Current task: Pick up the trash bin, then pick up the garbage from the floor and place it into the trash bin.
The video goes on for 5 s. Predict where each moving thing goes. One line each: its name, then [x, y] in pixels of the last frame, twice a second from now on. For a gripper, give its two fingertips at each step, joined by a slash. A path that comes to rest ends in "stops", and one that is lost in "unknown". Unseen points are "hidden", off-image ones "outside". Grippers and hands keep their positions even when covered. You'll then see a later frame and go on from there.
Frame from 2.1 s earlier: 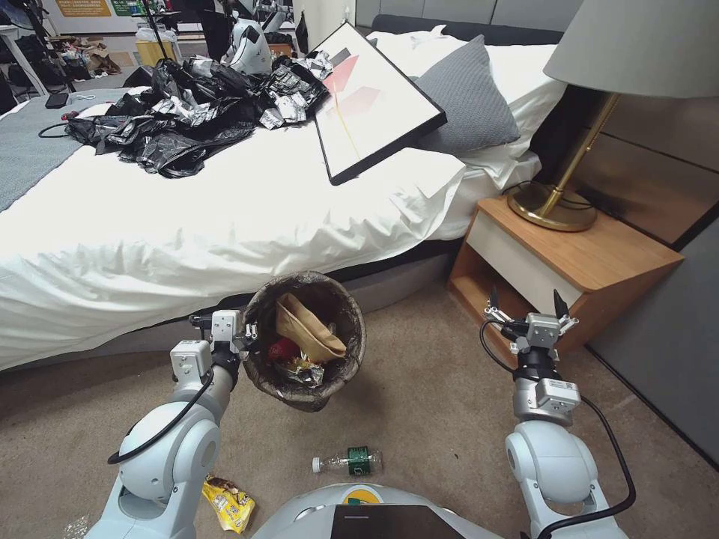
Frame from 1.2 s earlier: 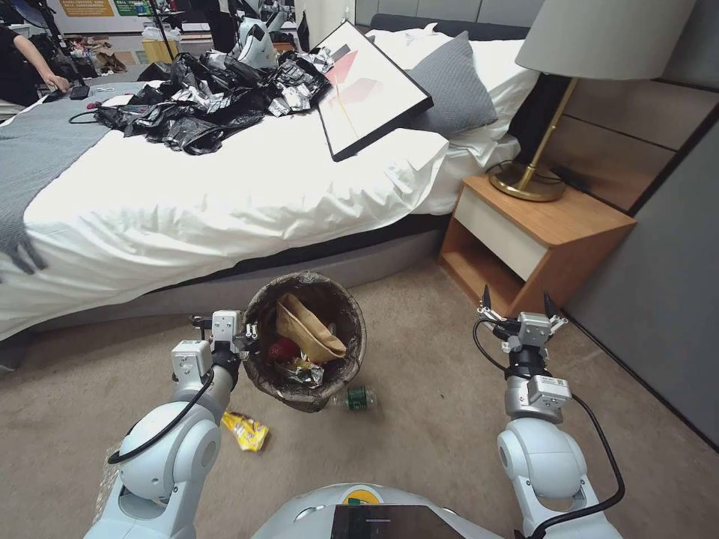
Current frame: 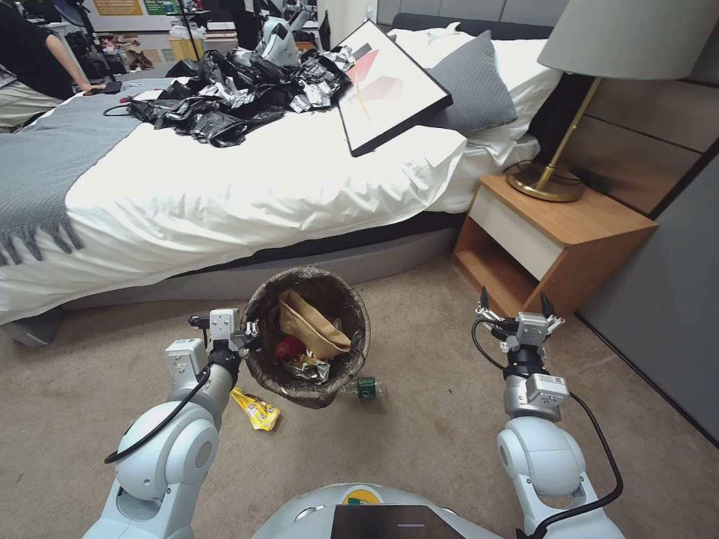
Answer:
clear plastic bottle with green label: [357, 386] [380, 390] [401, 395] [407, 397] [413, 399] [417, 400] [417, 400] [417, 400] [417, 400] [412, 369] [389, 290]
yellow snack wrapper: [256, 409] [279, 399] [301, 392] [310, 390] [318, 388] stops
robot's right gripper: [544, 293]/[488, 286] [544, 292]/[488, 285] [542, 292]/[486, 286] [535, 291]/[480, 290] [468, 296]/[431, 310] [421, 356]/[392, 372] [428, 378]/[400, 396] [436, 392]/[409, 412] [436, 403]/[418, 417] [432, 405]/[425, 411] [406, 325]/[398, 329]

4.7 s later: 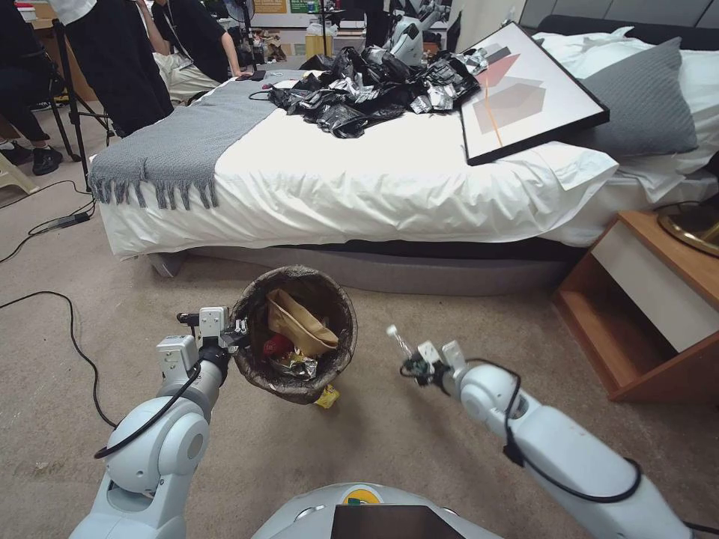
clear plastic bottle with green label: [410, 354] [375, 247] [291, 257] [290, 304] [304, 316] [312, 325] [317, 329] stops
yellow snack wrapper: [324, 387] [324, 387] [324, 387] [324, 387] [324, 387] [324, 387] [324, 387] [324, 387] [324, 387] [326, 387] [338, 385]
robot's right gripper: [431, 399]/[424, 404] [390, 273]/[381, 279] [306, 265]/[297, 277] [301, 315]/[294, 325] [316, 317]/[301, 336] [322, 285]/[289, 314] [355, 226]/[316, 248] [504, 220]/[456, 227] [544, 282]/[491, 276] [534, 283]/[482, 278] [525, 288]/[473, 283]

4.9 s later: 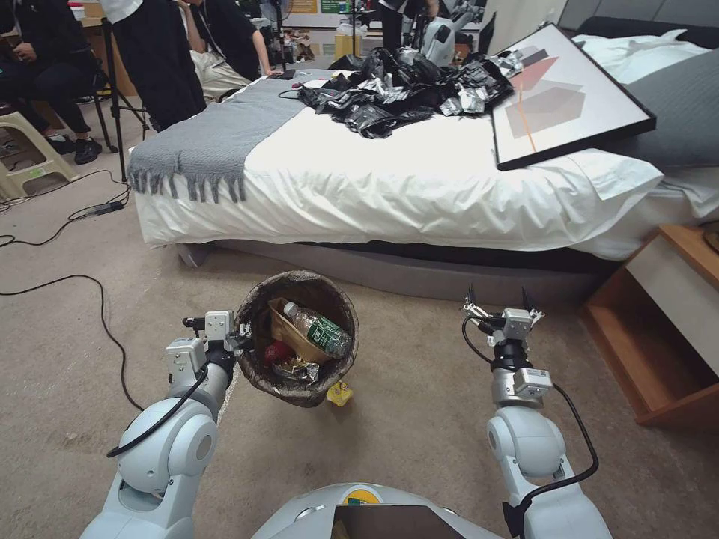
yellow snack wrapper: [335, 385] [353, 384] [372, 383] [386, 383] [390, 384] [390, 384] [390, 384] [390, 384] [390, 382] [390, 381] [386, 371]
robot's right gripper: [525, 287]/[474, 282] [527, 287]/[475, 282] [522, 288]/[471, 284] [519, 290]/[469, 286] [441, 309]/[403, 312] [399, 329]/[368, 332] [397, 352]/[366, 355] [404, 372]/[373, 377] [390, 387]/[373, 390] [392, 387]/[390, 387] [389, 375]/[389, 375]

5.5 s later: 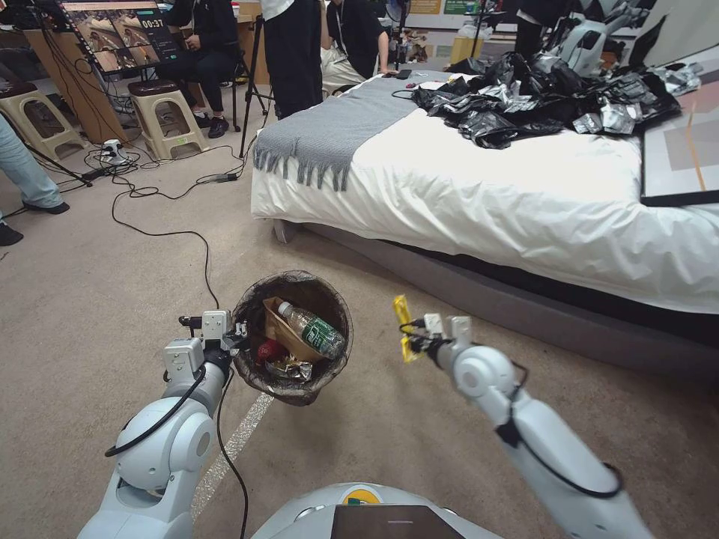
yellow snack wrapper: [406, 329] [359, 323] [313, 316] [278, 312] [284, 316] [285, 361] [287, 360] [288, 361] stops
robot's right gripper: [411, 327]/[411, 327] [385, 231]/[385, 231] [278, 291]/[278, 291] [294, 321]/[294, 321] [303, 326]/[297, 331] [320, 299]/[293, 318] [341, 258]/[304, 275] [547, 166]/[490, 171] [618, 271]/[549, 262] [597, 280]/[532, 270] [579, 276]/[518, 268]

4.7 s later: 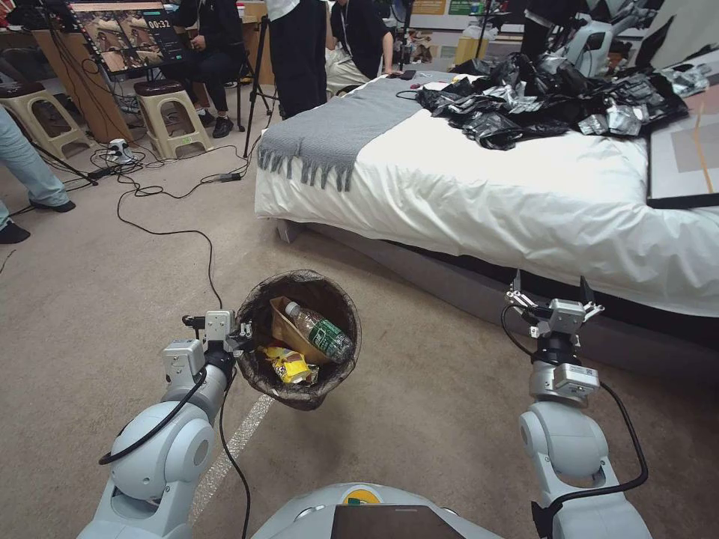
clear plastic bottle with green label: [320, 332] [319, 332] [318, 332] [317, 331] [316, 330] [316, 329] [316, 325] [318, 322] [311, 330] [311, 339] [305, 336]
robot's left gripper: [252, 309]/[252, 309] [251, 309]/[251, 309] [249, 309]/[249, 309] [249, 309]/[249, 309] [248, 308]/[248, 308] [248, 308]/[248, 308] [248, 305]/[248, 305] [250, 305]/[250, 305] [252, 318]/[252, 318] [256, 333]/[256, 333] [257, 337]/[257, 337]
robot's right gripper: [589, 278]/[526, 269] [569, 270]/[509, 267] [560, 266]/[502, 266] [557, 268]/[500, 269] [552, 268]/[496, 270] [548, 271]/[493, 273] [545, 273]/[490, 273] [545, 275]/[490, 275] [542, 277]/[488, 278] stops

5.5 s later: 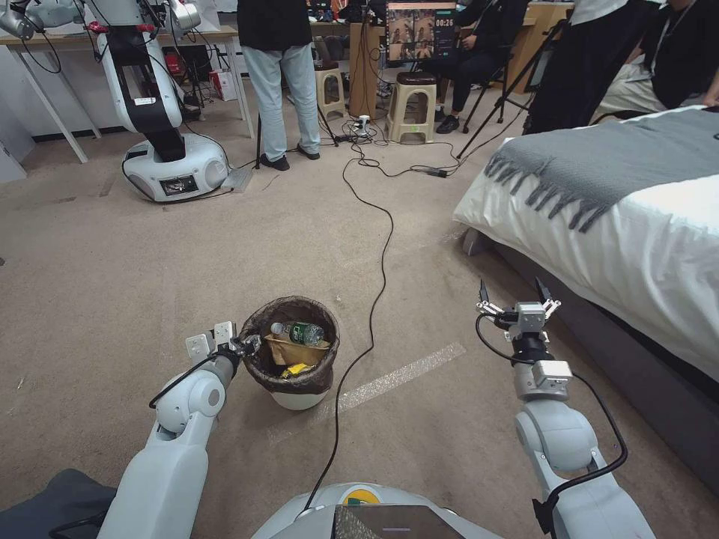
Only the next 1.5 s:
robot's left gripper: [248, 338]/[264, 333] [218, 319]/[259, 313] [179, 273]/[237, 274] [173, 289]/[230, 287]
robot's right gripper: [539, 278]/[485, 279] [541, 276]/[487, 277] [540, 281]/[487, 278] [534, 293]/[481, 289]

